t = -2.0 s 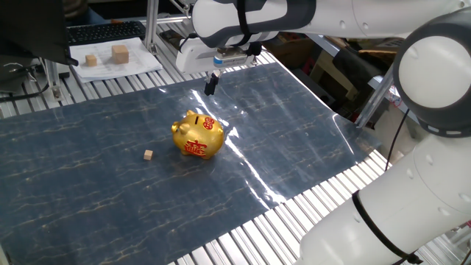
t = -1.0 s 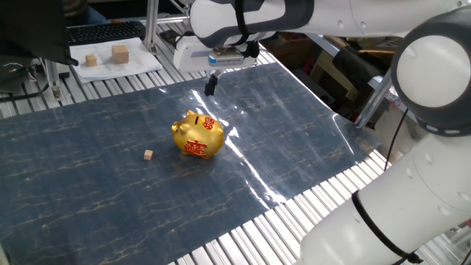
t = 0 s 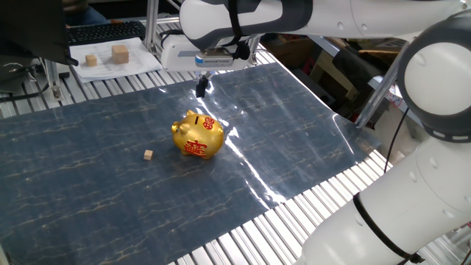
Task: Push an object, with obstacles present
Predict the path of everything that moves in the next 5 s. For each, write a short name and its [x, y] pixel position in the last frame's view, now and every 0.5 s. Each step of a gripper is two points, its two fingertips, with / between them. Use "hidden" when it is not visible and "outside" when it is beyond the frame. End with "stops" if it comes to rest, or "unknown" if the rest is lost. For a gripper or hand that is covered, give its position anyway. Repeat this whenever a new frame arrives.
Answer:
gripper: [200, 96]/[200, 96] [199, 96]/[199, 96] [199, 96]/[199, 96] [198, 96]/[198, 96] [192, 98]/[192, 98] [176, 114]/[176, 114] [168, 127]/[168, 127] [161, 133]/[161, 133] [156, 137]/[156, 137] [153, 143]/[153, 143] [151, 148]/[151, 148]

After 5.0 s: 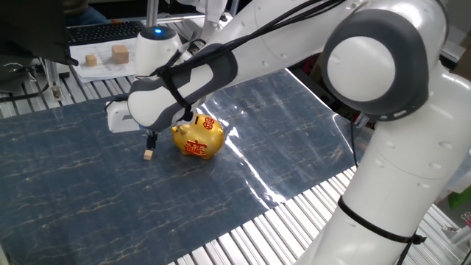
gripper: [151, 148]/[151, 148] [150, 151]/[150, 151] [150, 151]/[150, 151] [150, 151]/[150, 151] [150, 151]/[150, 151] [150, 155]/[150, 155] [148, 158]/[148, 158] [149, 161]/[149, 161] stops

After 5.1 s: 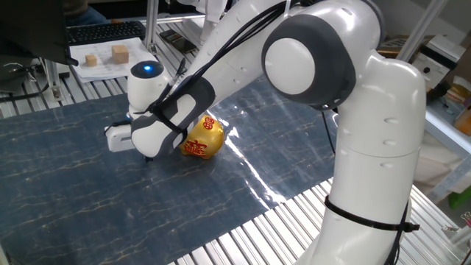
gripper: [149, 160]/[149, 160] [147, 158]/[147, 158] [144, 155]/[144, 155] [144, 152]/[144, 152] [145, 152]/[145, 152] [148, 152]/[148, 152] [151, 154]/[151, 154] [150, 155]/[150, 155] [149, 152]/[149, 152] [149, 144]/[149, 144] [150, 142]/[150, 142]

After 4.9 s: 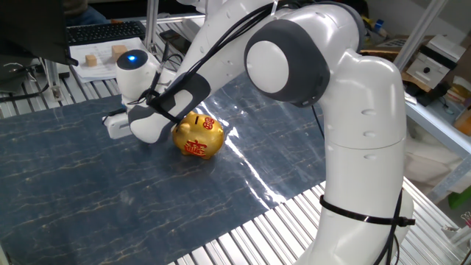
gripper: [150, 141]/[150, 141] [148, 142]/[148, 142] [139, 145]/[139, 145] [139, 143]/[139, 143] [139, 142]/[139, 142] [139, 142]/[139, 142] [142, 140]/[142, 140] [146, 137]/[146, 137] stops

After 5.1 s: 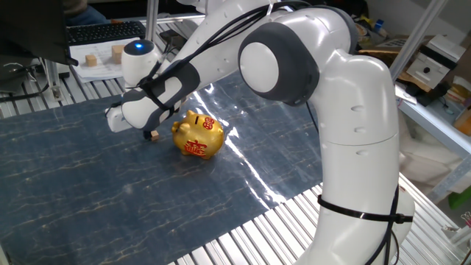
small wooden cube: [155, 135] [155, 135] [155, 135] [155, 135] [156, 135] [157, 134] [159, 131] [162, 126] [164, 122] [166, 120] [167, 118]
gripper: [148, 137]/[148, 137] [147, 137]/[147, 137] [148, 138]/[148, 138] [150, 138]/[150, 138] [151, 139]/[151, 139] [153, 140]/[153, 140] [157, 137]/[157, 137] [160, 132]/[160, 132] [164, 128]/[164, 128] [164, 125]/[164, 125] [167, 120]/[167, 120]

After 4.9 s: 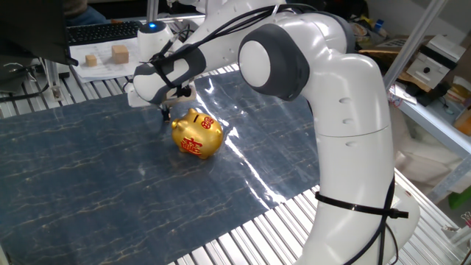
small wooden cube: [167, 118] [167, 118] [167, 118] [167, 118] [167, 118] [169, 117] [176, 116] [183, 115] hidden hidden hidden
gripper: [167, 120]/[167, 120] [164, 118]/[164, 118] [159, 116]/[159, 116] [157, 114]/[157, 114] [160, 117]/[160, 117] [163, 117]/[163, 117] [171, 116]/[171, 116] [177, 116]/[177, 116] [184, 115]/[184, 115] [190, 116]/[190, 116] [196, 119]/[196, 119]

